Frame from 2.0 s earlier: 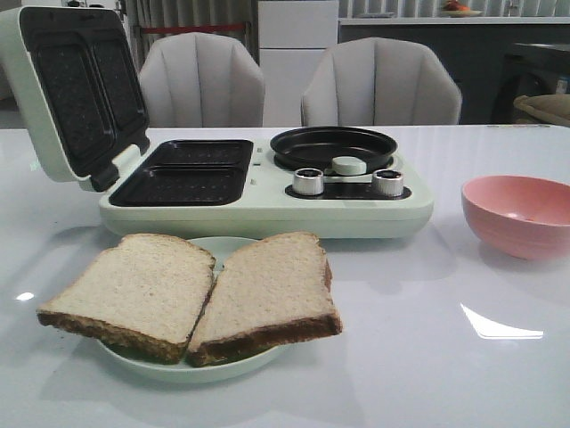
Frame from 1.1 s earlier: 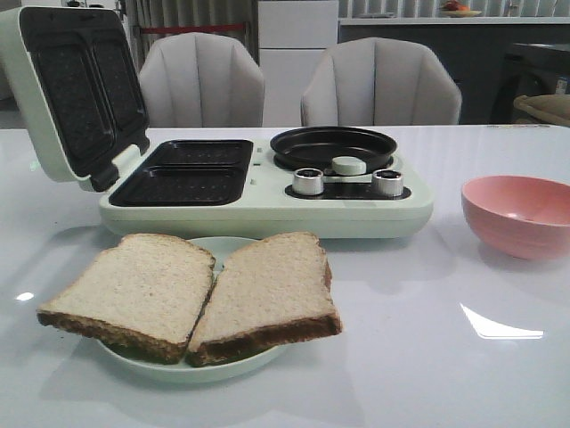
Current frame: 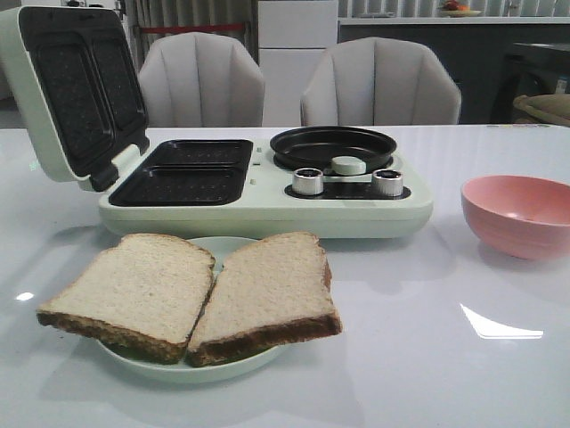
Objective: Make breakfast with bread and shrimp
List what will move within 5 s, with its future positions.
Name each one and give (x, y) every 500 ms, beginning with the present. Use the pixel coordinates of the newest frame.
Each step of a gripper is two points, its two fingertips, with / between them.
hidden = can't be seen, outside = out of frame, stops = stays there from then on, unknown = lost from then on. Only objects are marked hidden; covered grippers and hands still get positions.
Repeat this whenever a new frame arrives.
bread slice: (131, 296) (131, 296) (131, 296) (131, 296) (131, 296) (131, 296) (131, 296) (131, 296) (135, 294) (143, 265) (141, 205)
robot's left gripper: outside outside outside outside outside (2, 256)/outside (67, 287)/(41, 370) (99, 285)/(71, 359) (100, 308)/(83, 349) (90, 282)/(82, 303) (78, 191)/(74, 212)

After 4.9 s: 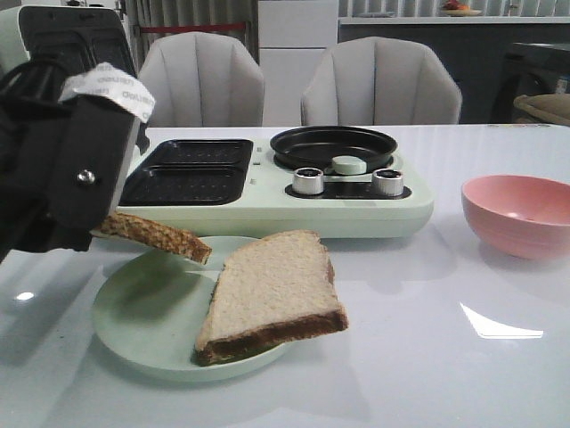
bread slice: (140, 235) (144, 137) (197, 71) (200, 84) (203, 97) (205, 108) (201, 109) (197, 117) (198, 136) (200, 144) (202, 146)
robot's left gripper: (82, 221)/(77, 243) (87, 105)/(85, 125) (147, 41)/(148, 58) (163, 42)/(165, 55) (169, 93)/(170, 105) (169, 92)/(170, 104) (166, 96)/(167, 107) (164, 114)/(166, 125) (168, 141)/(169, 152) (176, 153)/(177, 164) (176, 148)/(179, 168)

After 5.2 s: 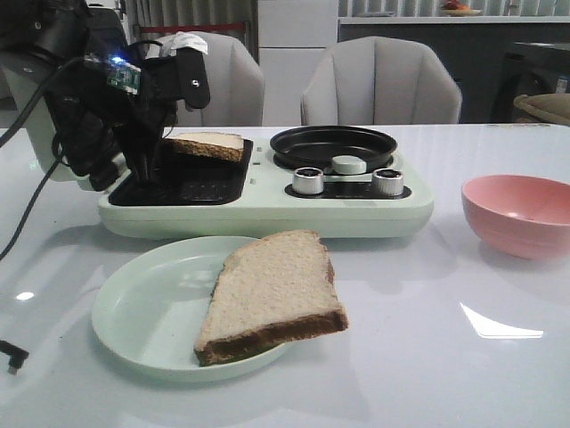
robot's left gripper: (174, 135)/(180, 170) (169, 128)/(179, 168) (161, 116)/(174, 158) (149, 122)/(170, 160) (138, 110)/(170, 142) outside/(147, 19) outside outside outside outside outside

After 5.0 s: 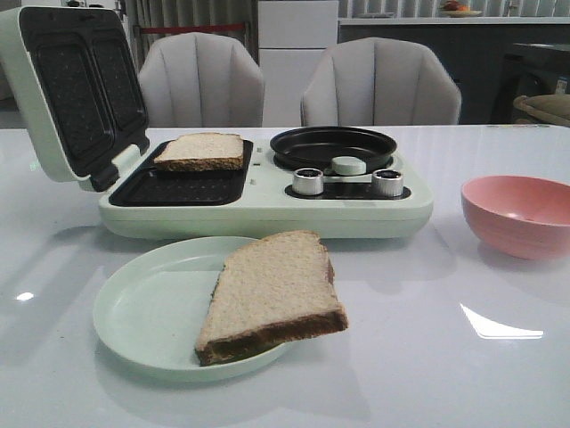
bread slice: (272, 297) (272, 297) (272, 297) (272, 297) (272, 297) (272, 297) (272, 297) (269, 296) (278, 266) (240, 133) (189, 109)
robot's right gripper: outside outside outside outside (478, 140)/(531, 169) (356, 205)/(397, 233) (310, 240)/(347, 269) (286, 255)/(317, 280) (297, 214)/(316, 230) (273, 75)/(289, 94) (201, 70)/(219, 83)

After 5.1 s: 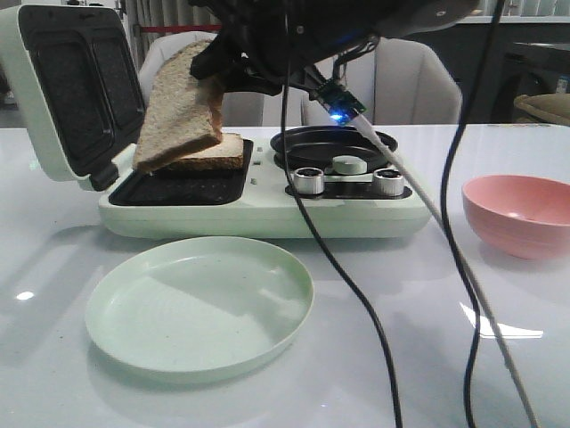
bread slice: (180, 108) (175, 147) (179, 156) (182, 163) (184, 166) stops
robot's right gripper: (195, 68)/(213, 81) (192, 118)/(210, 129) (190, 121)/(212, 133) (187, 131)/(227, 140) (202, 81)/(243, 83) outside outside outside outside outside outside

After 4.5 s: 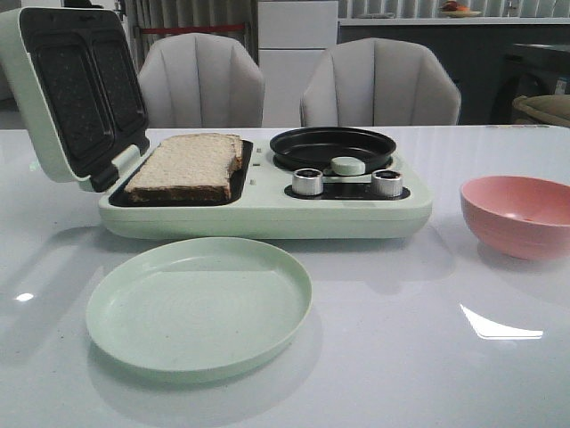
mint green sandwich maker lid: (75, 95) (75, 95) (75, 95) (75, 95) (75, 95) (75, 95) (75, 95) (75, 95) (75, 95) (111, 106) (148, 117)
robot's left gripper: outside outside outside outside outside outside outside outside outside/(20, 29) (40, 62)/(51, 42) (92, 37)/(101, 20)

